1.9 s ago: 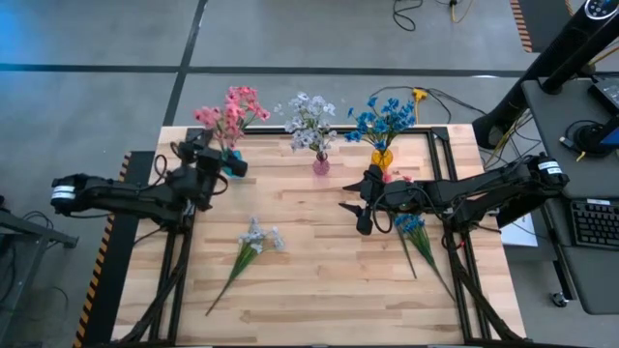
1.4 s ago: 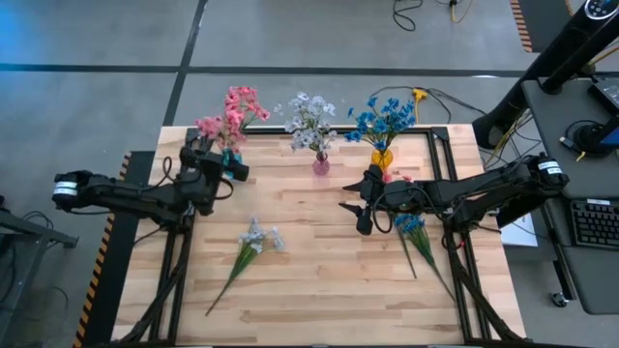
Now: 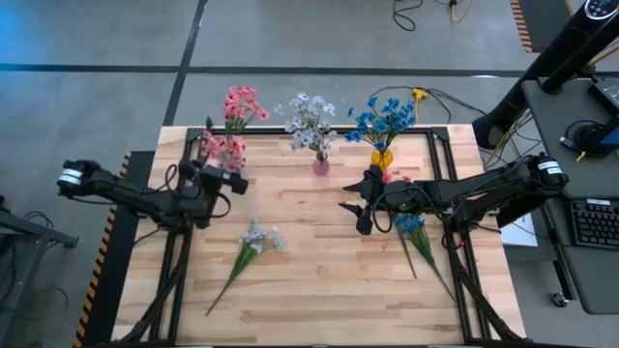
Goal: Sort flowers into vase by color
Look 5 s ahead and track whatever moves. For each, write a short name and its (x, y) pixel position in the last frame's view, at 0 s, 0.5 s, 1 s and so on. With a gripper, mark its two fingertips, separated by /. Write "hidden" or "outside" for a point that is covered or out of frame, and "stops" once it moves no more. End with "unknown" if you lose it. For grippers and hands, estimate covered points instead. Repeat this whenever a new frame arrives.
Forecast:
blue flower bunch: (421, 245) (421, 245) (421, 245) (421, 245) (421, 245) (421, 245) (421, 245) (420, 245) (418, 244) (392, 229) (360, 211)
robot's left gripper: (213, 147)/(235, 154) (220, 156)/(241, 167) (223, 161)/(242, 172) (226, 168)/(244, 181) (231, 187)/(247, 205) (239, 195)/(254, 214) (245, 200)/(258, 220) (245, 199)/(258, 219) (245, 198)/(258, 218) (243, 193)/(258, 212) (243, 193)/(258, 212)
robot's right gripper: (339, 203)/(342, 189) (352, 206)/(357, 195) (382, 229)/(388, 219) (408, 231)/(416, 221) (414, 237)/(423, 228) (413, 244)/(422, 236) (418, 254)/(427, 246) (419, 254)/(428, 247) (420, 252)/(422, 251) (426, 255)/(427, 255) (375, 226)/(375, 225)

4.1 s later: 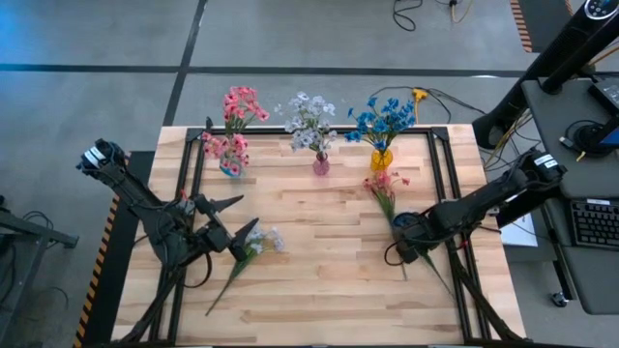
blue flower bunch: (418, 244) (386, 226) (354, 208) (367, 172) (392, 132) (392, 124) (391, 125) (390, 129) (391, 135) (393, 142) (393, 144)
robot's right gripper: (420, 252)/(420, 252) (427, 254)/(428, 253) (360, 219)/(360, 218) (348, 176)/(349, 175) (392, 132)/(393, 131) (393, 123)/(394, 123) (391, 127)/(392, 126) (390, 130)/(393, 128) (388, 137)/(398, 132) (395, 148)/(407, 142) (401, 161)/(411, 155)

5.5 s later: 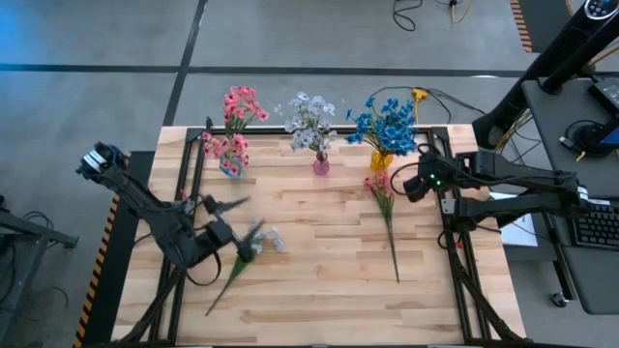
white flower bunch: (247, 257) (247, 257) (247, 257) (247, 257) (247, 257) (247, 257) (255, 254) (266, 250) (288, 261) (298, 268) (291, 265)
robot's left gripper: (250, 198)/(264, 218) (277, 241)/(281, 265) (253, 261)/(259, 281) (234, 260)/(243, 279) (226, 265)/(237, 281) (229, 270)/(234, 278) (231, 274)/(231, 274) (248, 266)/(248, 267) (265, 257)/(265, 257) (293, 261)/(293, 261) (289, 252)/(289, 252)
robot's right gripper: (410, 183)/(421, 177) (411, 198)/(420, 192) (401, 213)/(408, 205) (403, 225)/(411, 217) (404, 229)/(411, 220) (404, 228)/(411, 220) (404, 230)/(411, 221) (404, 236)/(410, 227) (376, 238)/(376, 225) (349, 244)/(347, 229) (327, 254)/(326, 239)

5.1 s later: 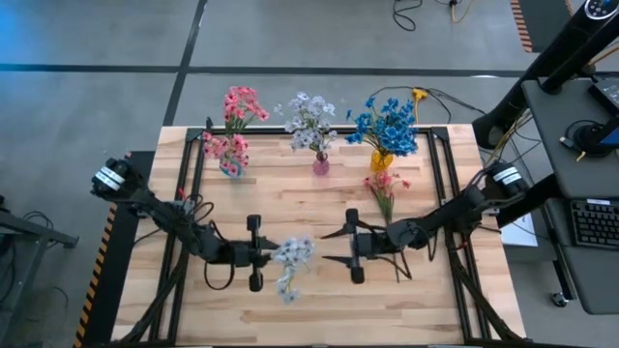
white flower bunch: (289, 263) (300, 256) (308, 254) (310, 250) (324, 222) (344, 177) (354, 176) (345, 167) (345, 159) (344, 151) (344, 148)
robot's left gripper: (290, 250)/(290, 250) (296, 246)/(296, 246) (303, 244)/(303, 244) (303, 237)/(304, 243) (291, 216)/(299, 234) (287, 213)/(294, 231) (274, 207)/(278, 223) (261, 192)/(265, 202) (254, 187)/(259, 196) stops
robot's right gripper: (323, 256)/(322, 240) (308, 254)/(307, 238) (302, 255)/(301, 242) (301, 247)/(301, 246) (311, 221)/(311, 220) (337, 176)/(337, 175) (340, 177)/(340, 176) (334, 166)/(335, 165) (335, 151)/(336, 150) (335, 147)/(336, 147) (336, 145)/(337, 145)

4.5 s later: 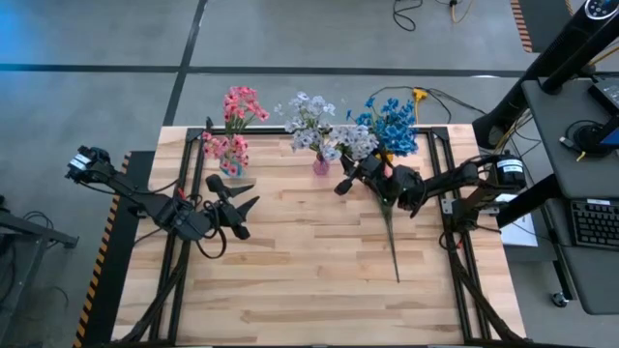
white flower bunch: (344, 151) (344, 148) (343, 146) (342, 146) (341, 146) (341, 147) (344, 155) (346, 160) (337, 160) (327, 160) (325, 160)
robot's right gripper: (335, 147)/(336, 147) (336, 145)/(337, 145) (334, 146)/(335, 145) (334, 146)/(335, 145) (333, 147)/(334, 146) (333, 147)/(334, 146) (332, 148)/(335, 145) (328, 153)/(336, 145) (321, 154)/(329, 144) (316, 153)/(326, 142) (315, 155)/(326, 142)

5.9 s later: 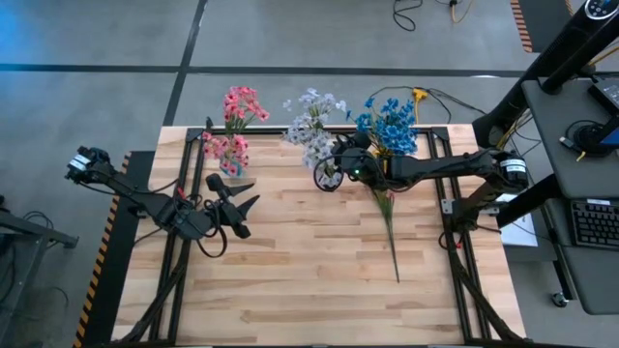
robot's left gripper: (254, 185)/(259, 194) (254, 185)/(259, 194) (254, 185)/(259, 194) (254, 185)/(259, 194) (254, 185)/(259, 194) (254, 185)/(259, 194) (255, 184)/(260, 193) (264, 192)/(269, 203) (290, 193)/(300, 207) (312, 175)/(321, 187) (322, 163)/(330, 175)
robot's right gripper: (320, 158)/(332, 144) (323, 159)/(332, 147) (324, 158)/(331, 149) (322, 162)/(330, 150) (325, 162)/(336, 148) (330, 166)/(340, 152) stops

